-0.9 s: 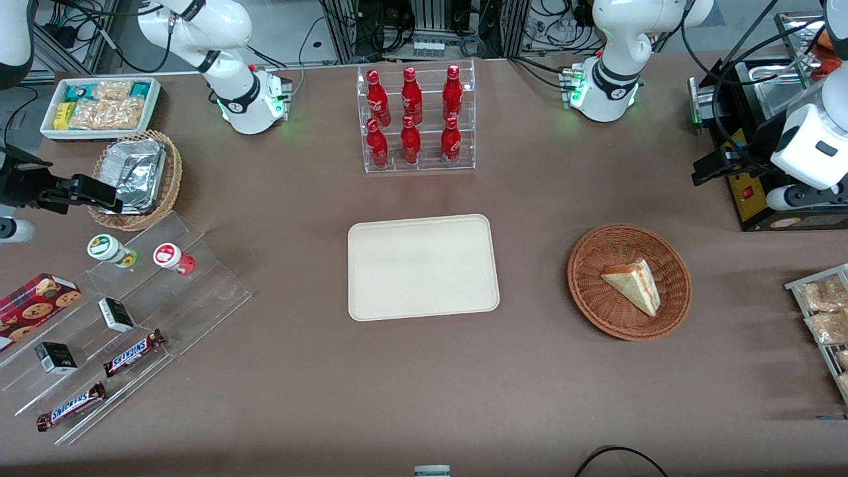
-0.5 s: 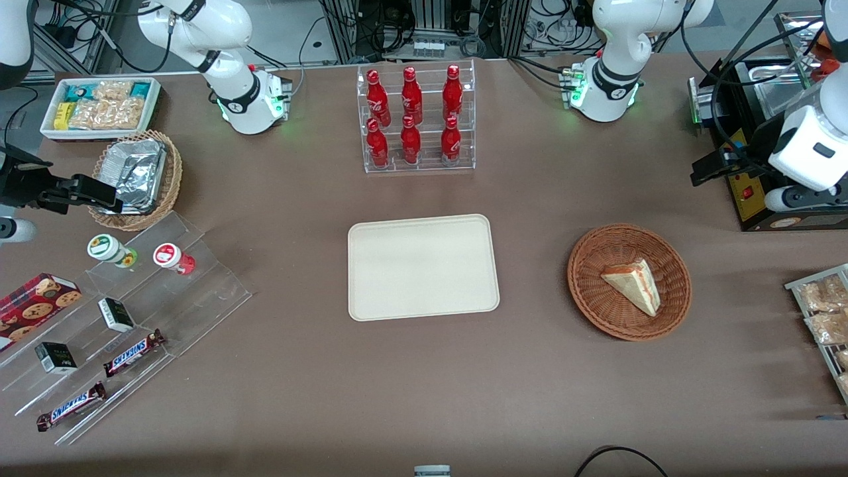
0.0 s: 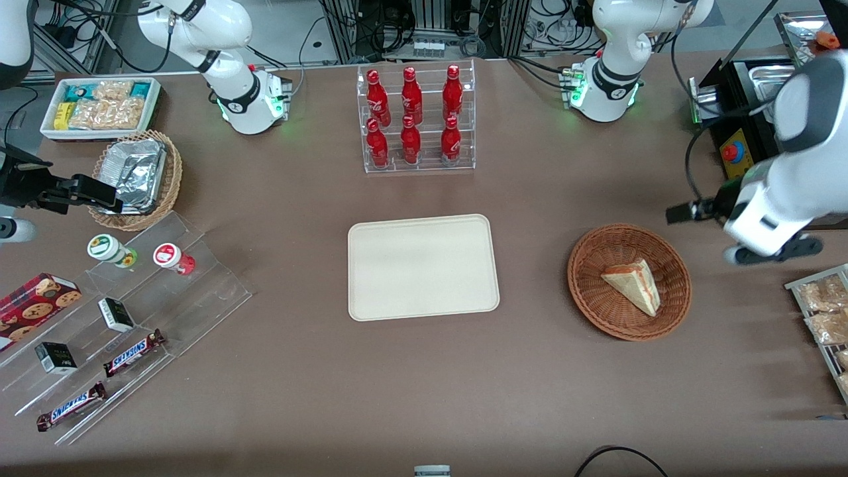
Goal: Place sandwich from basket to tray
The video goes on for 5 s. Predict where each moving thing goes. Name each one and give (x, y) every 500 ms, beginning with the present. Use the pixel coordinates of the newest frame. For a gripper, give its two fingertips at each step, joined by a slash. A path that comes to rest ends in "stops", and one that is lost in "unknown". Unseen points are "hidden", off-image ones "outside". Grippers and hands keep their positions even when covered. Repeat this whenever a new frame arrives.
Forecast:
triangular sandwich: (635, 285) (635, 285) (635, 285) (635, 285) (635, 285) (635, 285) (635, 285) (641, 282) (606, 284) (549, 291) (480, 290)
gripper: (670, 219)/(716, 211) (651, 249)/(691, 242) (652, 267)/(684, 249) (654, 271)/(683, 249) (648, 281)/(673, 256) (635, 286)/(658, 260) (624, 284)/(646, 259) (632, 272)/(641, 262) (605, 271)/(611, 267) (547, 272)/(554, 270) (474, 269)/(481, 267)

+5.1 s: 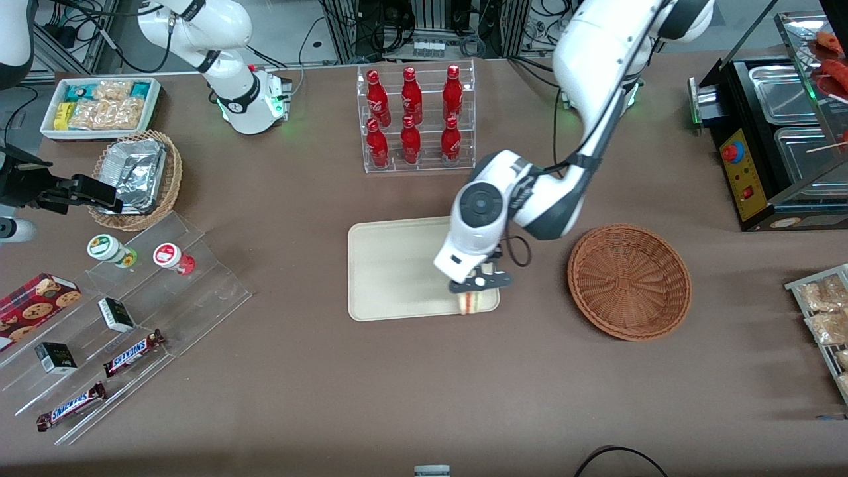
triangular sandwich: (468, 289) (442, 284) (431, 275) stops
gripper: (465, 266)/(472, 265) (438, 265)/(445, 264) (427, 254)/(434, 253) (426, 252)/(433, 251) (422, 255)/(434, 253) (404, 260)/(439, 252) (407, 256)/(446, 248) (476, 258)/(519, 246) (572, 261)/(617, 251) (642, 226)/(690, 220) (678, 183)/(728, 178)

